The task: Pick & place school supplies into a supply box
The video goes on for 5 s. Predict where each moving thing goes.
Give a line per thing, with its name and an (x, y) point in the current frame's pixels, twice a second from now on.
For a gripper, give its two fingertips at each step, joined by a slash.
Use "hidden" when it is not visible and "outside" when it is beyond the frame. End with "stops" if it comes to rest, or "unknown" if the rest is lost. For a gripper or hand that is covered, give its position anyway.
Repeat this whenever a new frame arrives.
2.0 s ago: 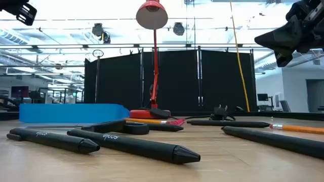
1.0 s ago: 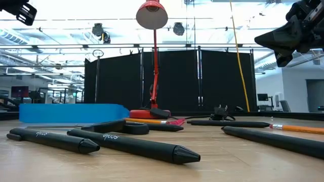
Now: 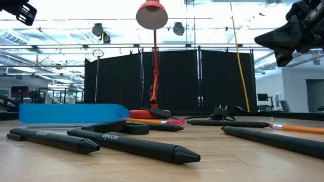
robot's left gripper: outside outside outside outside outside outside outside outside outside (68, 19)/(67, 17) (68, 44)/(67, 43)
robot's right gripper: (256, 46)/(256, 46) (256, 46)/(256, 46) (256, 46)/(256, 46) (255, 42)/(255, 42) (252, 27)/(252, 27) (247, 47)/(247, 47) (243, 52)/(243, 52) (242, 68)/(242, 68) (242, 67)/(242, 67) (240, 61)/(240, 61) (239, 54)/(235, 61)

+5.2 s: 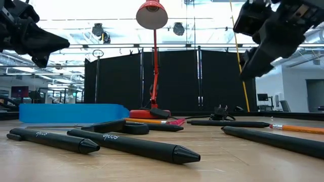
black pen: (228, 123) (228, 123) (228, 123) (228, 124) (227, 124) (227, 124) (222, 117) (206, 97) (183, 75) (160, 53) (126, 57)
robot's left gripper: (68, 44)/(67, 42) (68, 44)/(67, 42) (69, 45)/(69, 43) (69, 46)/(69, 44) (69, 46)/(69, 44) (69, 46)/(69, 44) (69, 46)/(69, 44) (69, 46)/(68, 45) (69, 46)/(68, 45) (70, 43)/(69, 42) (70, 35)/(69, 33)
robot's right gripper: (245, 66)/(238, 78) (244, 104)/(240, 110) (244, 119)/(240, 121) (237, 128)/(234, 129) (239, 131)/(237, 131) (234, 127)/(234, 128) (226, 115)/(226, 116) (207, 94)/(206, 95) (184, 70)/(184, 71) (162, 51)/(162, 52) (127, 57)/(127, 57)

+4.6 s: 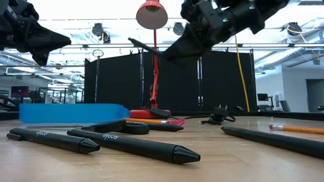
black pen: (156, 53) (118, 59) (99, 65) (94, 86) (93, 87) (92, 88) (93, 92) hidden hidden hidden hidden
robot's left gripper: (70, 41)/(69, 39) (69, 32)/(68, 30) (63, 18)/(61, 16) (63, 17)/(61, 15) (62, 17)/(60, 14) (62, 18)/(60, 16) (62, 19)/(60, 17) (62, 19)/(60, 17) stops
robot's right gripper: (158, 52)/(158, 53) (120, 58)/(120, 58) (102, 65)/(102, 65) (97, 85)/(97, 85) (97, 91)/(97, 91) (96, 89)/(97, 89) (95, 90)/(95, 90) (93, 90)/(96, 91) (93, 90)/(95, 91) (128, 75)/(128, 77) (186, 77)/(186, 79)

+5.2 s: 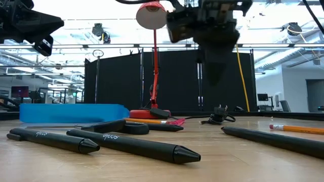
orange pencil: (305, 129) (305, 129) (305, 129) (305, 129) (305, 130) (304, 130) (304, 131) (299, 131) (295, 130) (290, 130) (276, 115)
robot's left gripper: (62, 23)/(60, 21) (61, 25)/(59, 23) (61, 26)/(59, 23) (61, 26)/(59, 24) (61, 27)/(59, 24) (62, 28)/(60, 26) stops
robot's right gripper: (210, 81)/(210, 83) (264, 81)/(263, 82) (314, 82)/(311, 82) outside outside outside outside outside (320, 134)/(320, 134) (296, 128)/(296, 128) (277, 108)/(277, 108)

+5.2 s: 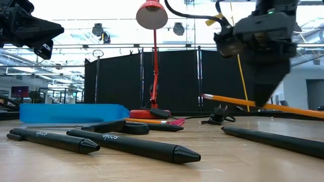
orange pencil: (267, 106) (219, 88) (171, 70) (134, 53) (117, 50) (109, 66) (100, 81) hidden hidden hidden hidden
robot's right gripper: (254, 101)/(254, 101) (191, 87)/(191, 87) (153, 65)/(153, 65) (128, 52)/(128, 52) (109, 46)/(109, 46) (96, 75)/(96, 75) (98, 83)/(99, 83) (101, 86)/(103, 86) (102, 80)/(104, 80) (113, 81)/(114, 82) (126, 67)/(126, 67)

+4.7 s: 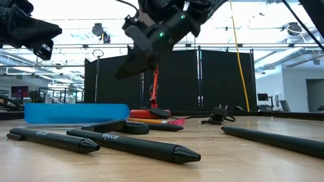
black pen with white logo: (279, 141) (279, 141) (279, 141) (279, 141) (279, 141) (279, 141) (279, 141) (279, 141) (274, 142) (269, 144) (264, 144)
robot's right gripper: (115, 73)/(116, 73) (136, 64)/(136, 64) (169, 62)/(169, 62) (221, 78)/(224, 81) (232, 72)/(247, 90) (240, 98)/(261, 119) (222, 101)/(244, 121) (222, 114)/(244, 131) (213, 123)/(233, 138) (215, 127)/(228, 137) (219, 143)/(226, 148)

